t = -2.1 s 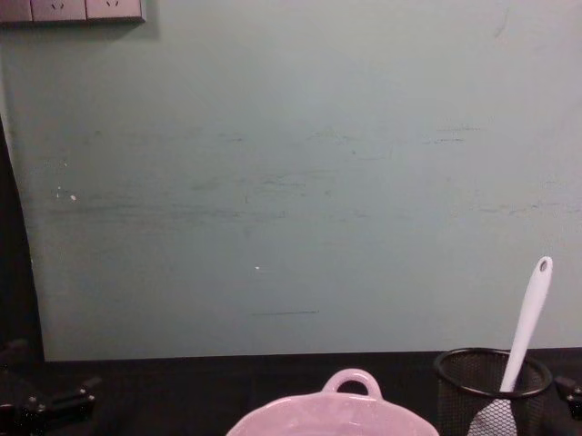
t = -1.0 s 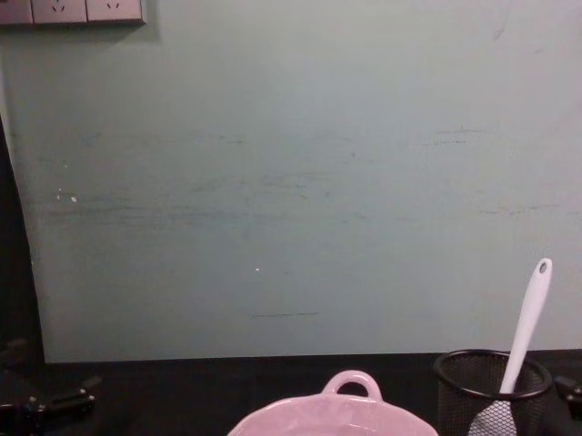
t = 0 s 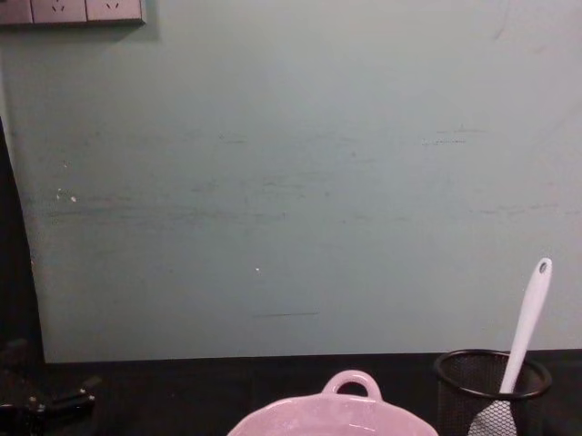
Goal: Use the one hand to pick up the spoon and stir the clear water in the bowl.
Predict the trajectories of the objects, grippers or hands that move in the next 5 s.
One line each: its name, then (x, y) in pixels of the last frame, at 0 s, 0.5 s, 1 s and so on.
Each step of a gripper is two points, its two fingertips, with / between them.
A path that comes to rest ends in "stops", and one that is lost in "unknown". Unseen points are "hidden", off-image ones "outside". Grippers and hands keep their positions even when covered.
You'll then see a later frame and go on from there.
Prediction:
white silicone spatula spoon: (510, 376) (510, 376) (510, 376) (510, 376) (510, 376) (510, 376) (509, 375) (520, 311) (530, 246) (466, 287) (401, 329)
robot's right gripper: outside (576, 291)/outside (537, 286)/outside (512, 272)/(559, 304) (512, 270)/(559, 302) (518, 275)/(550, 296) (533, 283)/(542, 290) (541, 250)/(548, 253) (543, 146)/(550, 146) (456, 74)/(463, 75) (360, 174)/(366, 173)

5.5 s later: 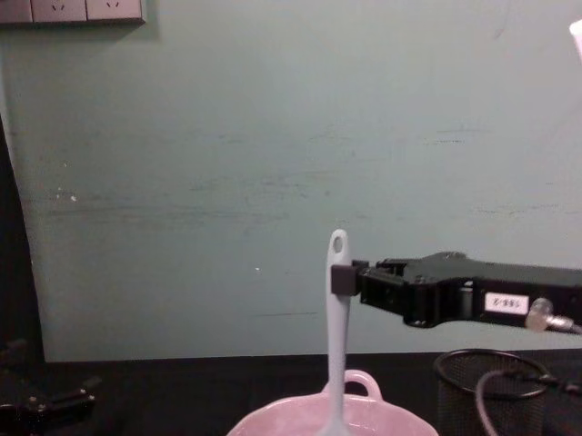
white silicone spatula spoon: (336, 370) (299, 365) (336, 348) (356, 358) (322, 374) (314, 368) (352, 350) (328, 358) (303, 366) (345, 355) (355, 364)
robot's right gripper: (338, 277)/(344, 273) (293, 282)/(300, 279) (334, 261)/(342, 258) (370, 259)/(378, 256) (317, 290)/(325, 287) (312, 270)/(320, 267) (369, 265)/(378, 261) (339, 286)/(348, 283) (295, 284)/(304, 280) (346, 267)/(354, 264) (367, 272)/(376, 269)

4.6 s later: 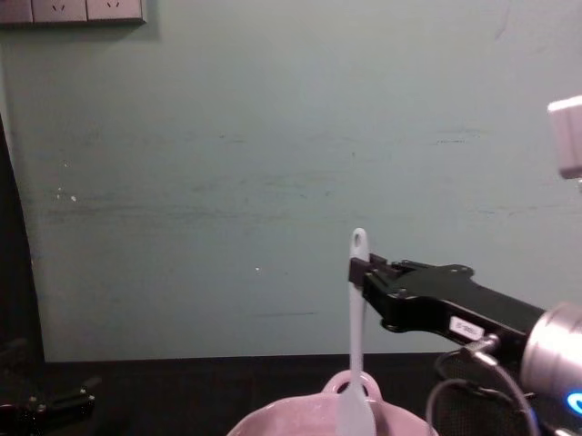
white silicone spatula spoon: (356, 352) (355, 367) (306, 379) (343, 365) (361, 365) (336, 379) (313, 370) (346, 358) (351, 368) (335, 368) (325, 354)
robot's right gripper: (356, 267)/(365, 264) (359, 277)/(367, 274) (313, 287)/(321, 284) (332, 271)/(340, 268) (376, 270)/(385, 267) (331, 297)/(340, 293) (309, 280)/(318, 277) (347, 268)/(356, 265) (362, 276)/(371, 273) (315, 288)/(324, 285) (327, 266)/(336, 264)

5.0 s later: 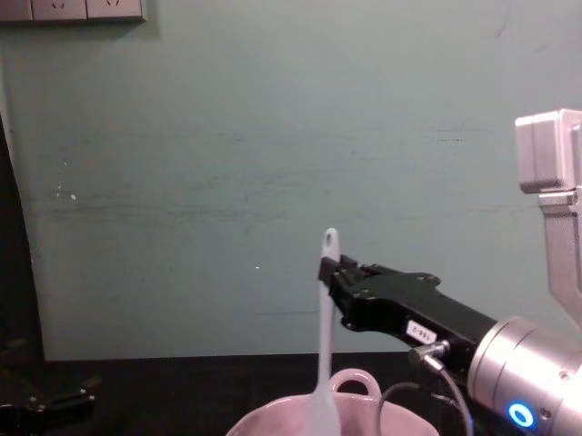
white silicone spatula spoon: (325, 354) (355, 352) (346, 377) (344, 359) (343, 342) (369, 321) (395, 300) (430, 272) (494, 234) (517, 278) (506, 327)
robot's right gripper: (327, 266)/(336, 264) (376, 255)/(384, 253) (348, 281)/(357, 278) (296, 280)/(306, 277) (344, 252)/(354, 250) (388, 257)/(397, 255) (394, 239)/(403, 238) (459, 159)/(467, 162) (539, 128)/(546, 133) (558, 179)/(564, 184) (535, 227)/(542, 231)

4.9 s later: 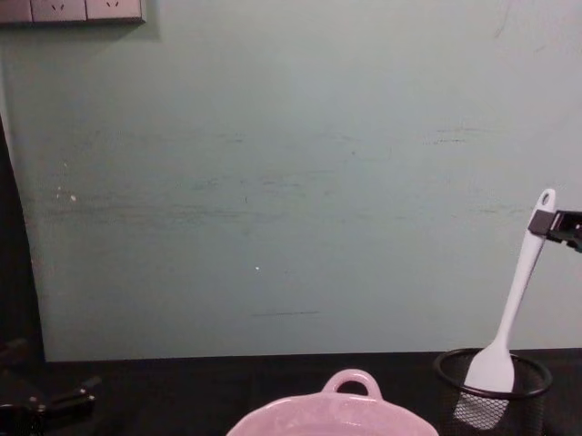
white silicone spatula spoon: (507, 321) (500, 347) (497, 362) (494, 369) (495, 372) (500, 374) stops
robot's right gripper: (539, 220)/(545, 224) (526, 251)/(532, 255) (519, 268)/(526, 271) (516, 276)/(522, 279) (514, 277)/(523, 281) (499, 271)/(530, 285) (490, 268)/(541, 290) (498, 291)/(559, 287) (552, 302)/outside outside outside

